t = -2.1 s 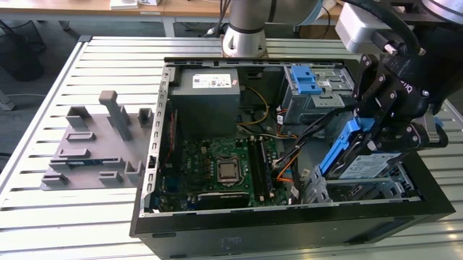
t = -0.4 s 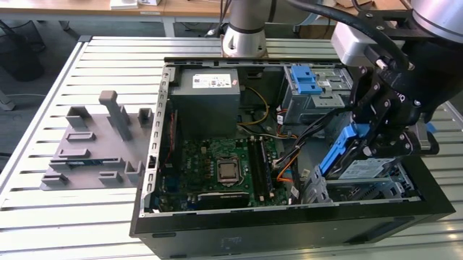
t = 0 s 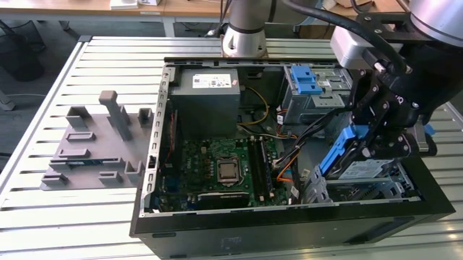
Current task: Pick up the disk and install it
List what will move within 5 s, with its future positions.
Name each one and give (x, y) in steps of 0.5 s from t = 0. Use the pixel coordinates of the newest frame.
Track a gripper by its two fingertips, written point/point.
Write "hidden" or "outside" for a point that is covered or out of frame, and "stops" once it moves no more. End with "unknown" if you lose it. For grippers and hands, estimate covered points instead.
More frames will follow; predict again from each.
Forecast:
hard disk in blue caddy: (367, 160) (366, 161) (366, 162) (365, 163) (364, 164) (363, 166) (362, 167) (359, 170) (347, 183) (343, 188) (343, 188)
gripper: (351, 141)/(358, 157) (350, 143)/(357, 159) (350, 144)/(356, 160) (349, 145)/(356, 161) (348, 147)/(354, 163) (347, 148)/(353, 164) (346, 150)/(352, 166) (346, 150)/(352, 166) (345, 150)/(352, 166) (344, 148)/(352, 169) (344, 153)/(350, 167)

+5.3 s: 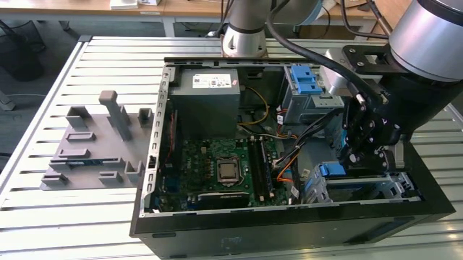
gripper: (345, 158)/(347, 164) (346, 162)/(346, 162) (345, 162)/(346, 162) (345, 162)/(346, 162) (346, 162)/(346, 162) (350, 161)/(350, 162) (359, 161)/(359, 161) (367, 161)/(367, 161) (368, 159)/(368, 159) stops

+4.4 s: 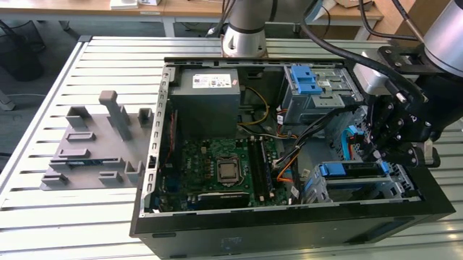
gripper: (369, 158)/(369, 158) (371, 157)/(371, 157) (372, 155)/(372, 155) (372, 152)/(373, 152) (372, 148)/(372, 148) (371, 145)/(372, 145) (371, 144)/(371, 144) (371, 144)/(371, 145) (369, 141)/(371, 145) stops

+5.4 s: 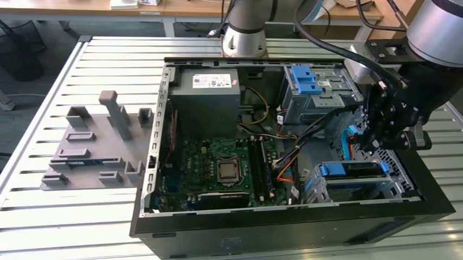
gripper: (367, 141)/(370, 149) (367, 143)/(370, 149) (368, 145)/(370, 149) (371, 151)/(373, 155) (371, 151)/(373, 155) (371, 152)/(373, 155) (371, 154)/(373, 158) (370, 155)/(372, 159) stops

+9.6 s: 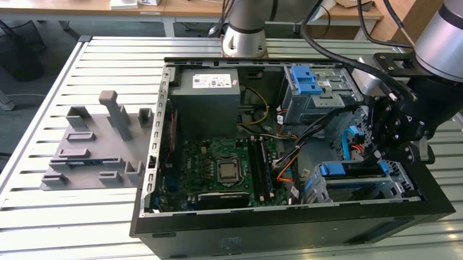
gripper: (371, 158)/(371, 159) (371, 158)/(371, 159) (371, 158)/(371, 159) (371, 158)/(371, 159) (372, 157)/(372, 157) (375, 154)/(375, 155) (373, 154)/(374, 155) (375, 153)/(375, 153) (378, 149)/(378, 149) stops

